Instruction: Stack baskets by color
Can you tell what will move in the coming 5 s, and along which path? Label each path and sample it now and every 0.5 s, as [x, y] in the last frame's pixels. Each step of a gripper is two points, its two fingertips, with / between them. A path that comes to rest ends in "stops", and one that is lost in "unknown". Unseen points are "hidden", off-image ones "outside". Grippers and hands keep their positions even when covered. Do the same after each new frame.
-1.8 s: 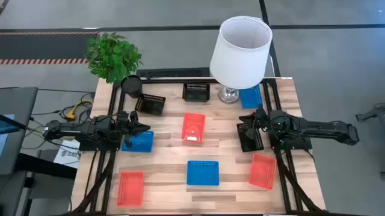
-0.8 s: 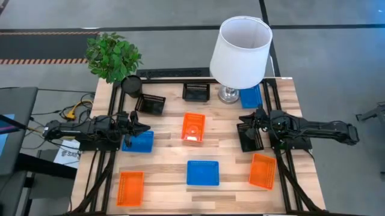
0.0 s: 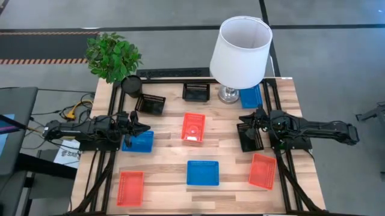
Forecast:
black plastic basket: [250, 137] [250, 137] [250, 137] [250, 137] [250, 137] [250, 137] [250, 137] [250, 137] [247, 139] [235, 126] [202, 113]
robot's left gripper: [150, 128]/[150, 128] [150, 128]/[150, 128] [150, 125]/[150, 125] [147, 125]/[147, 125] [150, 124]/[150, 124] [158, 121]/[158, 122] [159, 120]/[160, 128] stops
robot's right gripper: [239, 118]/[239, 117] [239, 118]/[239, 117] [239, 117]/[239, 116] [238, 116]/[238, 115] [233, 116]/[233, 115] [225, 129]/[226, 124] [248, 131]/[257, 126] [252, 135]/[261, 132] [251, 134]/[254, 133] [240, 121]/[240, 121] [210, 104]/[210, 104]

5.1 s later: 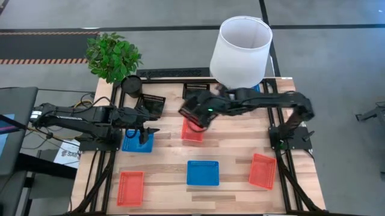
black plastic basket: [195, 110] [183, 99] [194, 94] [196, 94] [196, 93] [196, 93] [196, 92] [196, 92] [196, 92] [197, 90] [198, 88]
robot's left gripper: [158, 120]/[160, 129] [157, 120]/[159, 129] [157, 120]/[160, 128] [157, 120]/[160, 128] [157, 120]/[160, 128] [157, 120]/[160, 128] [165, 117]/[167, 127] [186, 88]/[187, 98] [195, 79]/[196, 88] [190, 86]/[190, 94] [190, 90]/[190, 90]
robot's right gripper: [202, 103]/[202, 103] [186, 92]/[186, 92] [193, 86]/[193, 86] [195, 85]/[195, 85] [195, 87]/[195, 84] [194, 86]/[194, 83] [203, 97]/[204, 94] [219, 111]/[220, 109] [229, 126]/[230, 123] [231, 122]/[232, 120] [231, 118]/[232, 116]

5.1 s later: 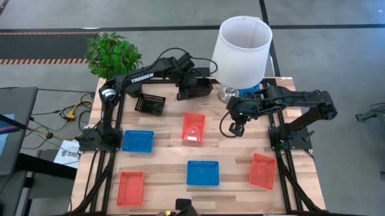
red plastic basket: [262, 171] [262, 171] [262, 171] [262, 171] [262, 171] [262, 171] [262, 171] [262, 171] [258, 168] [236, 152] [213, 136]
robot's left gripper: [190, 90]/[190, 90] [193, 89]/[193, 89] [190, 96]/[190, 96] [188, 96]/[188, 97] [187, 93]/[187, 100] [178, 104]/[179, 112] [174, 126]/[175, 134] [176, 126]/[177, 134] [175, 128]/[175, 136] [172, 130]/[172, 139] [171, 117]/[172, 126]
robot's right gripper: [231, 118]/[232, 116] [231, 119]/[232, 117] [231, 120]/[232, 118] [231, 120]/[232, 117] [231, 118]/[232, 116] [237, 136]/[238, 134] [248, 158]/[252, 156] [250, 159]/[260, 158] [245, 167]/[252, 167] [234, 153]/[234, 153] [194, 115]/[194, 115]

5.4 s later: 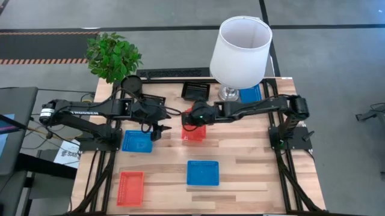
red plastic basket: [131, 188] [131, 188] [131, 188] [131, 188] [131, 188] [131, 188] [131, 188] [140, 180] [149, 172] [179, 143] [188, 133]
robot's left gripper: [171, 118]/[172, 127] [172, 120]/[172, 129] [171, 120]/[171, 129] [171, 120]/[171, 129] [163, 131]/[162, 139] [136, 166]/[134, 174] [140, 170]/[138, 179] [140, 171]/[139, 179] [138, 173]/[138, 173] [181, 128]/[181, 128] [199, 112]/[199, 112]
robot's right gripper: [186, 121]/[186, 121] [188, 123]/[188, 123] [187, 124]/[189, 124] [188, 125]/[194, 125] [216, 131]/[223, 127] [228, 133]/[232, 127] [229, 132]/[233, 126] [230, 133]/[233, 127] [232, 133]/[235, 127] [236, 130]/[240, 124] [240, 121]/[244, 115]

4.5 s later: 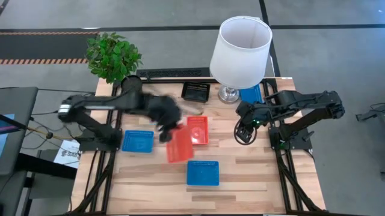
red plastic basket: [179, 143] [188, 133] [193, 128] [194, 130] stops
blue plastic basket: [138, 141] [138, 141] [138, 141] [138, 141] [138, 141] [138, 141] [138, 141] [138, 141] [139, 141] [147, 142] [173, 157]
robot's left gripper: [181, 128]/[181, 128] [199, 112]/[199, 112] [197, 114]/[197, 114] [198, 113]/[196, 117] [184, 115]/[184, 120] [161, 124]/[160, 130] [149, 127]/[148, 133] [146, 131]/[146, 136] [145, 134]/[145, 137] [152, 133]/[152, 133] [177, 144]/[177, 144]
robot's right gripper: [236, 130]/[240, 124] [240, 121]/[244, 115] [238, 116]/[242, 111] [237, 115]/[241, 110] [237, 123]/[241, 117] [231, 127]/[234, 121] stops

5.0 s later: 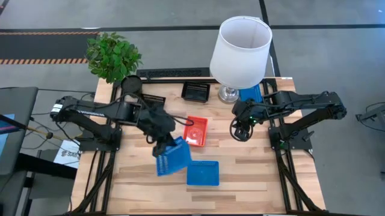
blue plastic basket: [173, 157] [199, 168] [200, 171] stops
blue plastic basket: [250, 95] [250, 95] [250, 95] [250, 95] [250, 95] [250, 95] [250, 95] [250, 95] [250, 96] [252, 100] [255, 109]
robot's left gripper: [177, 144]/[177, 144] [202, 157]/[202, 157] [208, 160]/[208, 160] [206, 160]/[206, 160] [204, 160]/[204, 163] [207, 161]/[206, 166] [192, 149]/[192, 155] [188, 149]/[189, 155] [187, 144]/[188, 149] stops
robot's right gripper: [232, 127]/[234, 121] [242, 132]/[245, 125] [250, 142]/[254, 136] [252, 144]/[255, 138] [253, 144]/[256, 137] [254, 143]/[257, 136] [243, 121]/[248, 115] [239, 106]/[247, 101] [238, 101]/[245, 97] [239, 108]/[246, 105] [248, 113]/[249, 112]

